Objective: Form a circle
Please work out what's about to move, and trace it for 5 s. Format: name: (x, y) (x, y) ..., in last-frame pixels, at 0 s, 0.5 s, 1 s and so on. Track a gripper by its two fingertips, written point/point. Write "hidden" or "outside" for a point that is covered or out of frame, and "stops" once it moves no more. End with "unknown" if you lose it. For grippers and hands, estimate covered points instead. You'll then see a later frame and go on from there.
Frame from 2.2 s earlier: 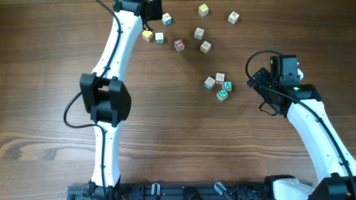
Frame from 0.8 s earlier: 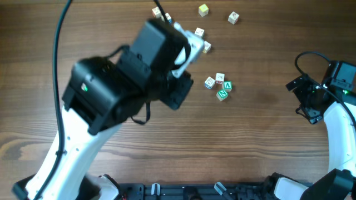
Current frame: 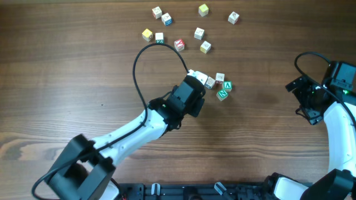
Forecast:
robot's left gripper: (192, 93)/(197, 95) (199, 95)/(203, 97) (205, 94)/(209, 97) (206, 94)/(210, 97) (205, 91)/(213, 97) (201, 93)/(211, 99) (200, 101)/(200, 101) (199, 104)/(199, 104) (202, 101)/(202, 101) (201, 96)/(201, 96) (200, 98)/(200, 98)

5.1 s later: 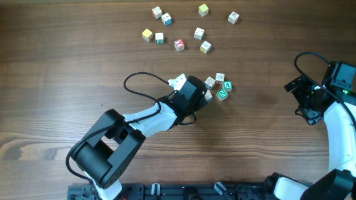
robot's left gripper: (200, 99)/(200, 99) (205, 97)/(205, 97) (204, 101)/(204, 101) (206, 99)/(206, 99) (203, 101)/(203, 101) (203, 100)/(203, 100) (205, 100)/(205, 100) (206, 99)/(206, 99) stops

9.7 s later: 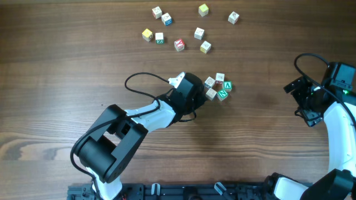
robot's left gripper: (202, 97)/(203, 97) (205, 97)/(205, 97) (204, 95)/(204, 95) (203, 94)/(204, 94) (204, 94)/(204, 94) (204, 93)/(204, 93) (204, 93)/(204, 93) (203, 92)/(203, 92) (201, 89)/(201, 89) (178, 72)/(178, 72) (145, 55)/(146, 55)
robot's right gripper: (287, 89)/(303, 113) (287, 89)/(303, 112) (287, 89)/(303, 113) (287, 89)/(303, 113) (287, 89)/(303, 112) (287, 89)/(303, 113) (287, 89)/(303, 113) (287, 89)/(303, 112) (288, 89)/(303, 112) (290, 83)/(306, 106) (287, 66)/(308, 80)

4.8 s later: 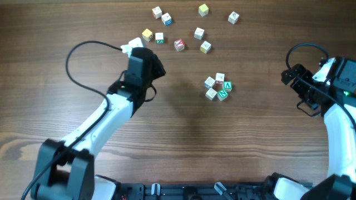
robot's left gripper: (155, 60)/(156, 60) (132, 58)/(133, 58) (103, 72)/(121, 65) (99, 82)/(130, 72) (90, 100)/(122, 90) (86, 119)/(118, 109) stops
robot's right gripper: (283, 73)/(302, 91) (295, 64)/(321, 75) (299, 71)/(331, 79) (298, 73)/(329, 81) (297, 74)/(328, 82) (297, 74)/(327, 83) (290, 85)/(318, 95) (268, 86)/(304, 75) (263, 99)/(297, 92) (260, 100)/(290, 97) (258, 102)/(286, 101)

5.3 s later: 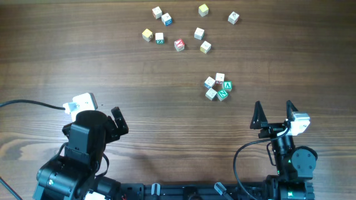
robot's left gripper: (86, 119)/(118, 109) (86, 119)/(118, 109) (79, 121)/(109, 109) (82, 111)/(108, 102) (89, 108)/(117, 104) stops

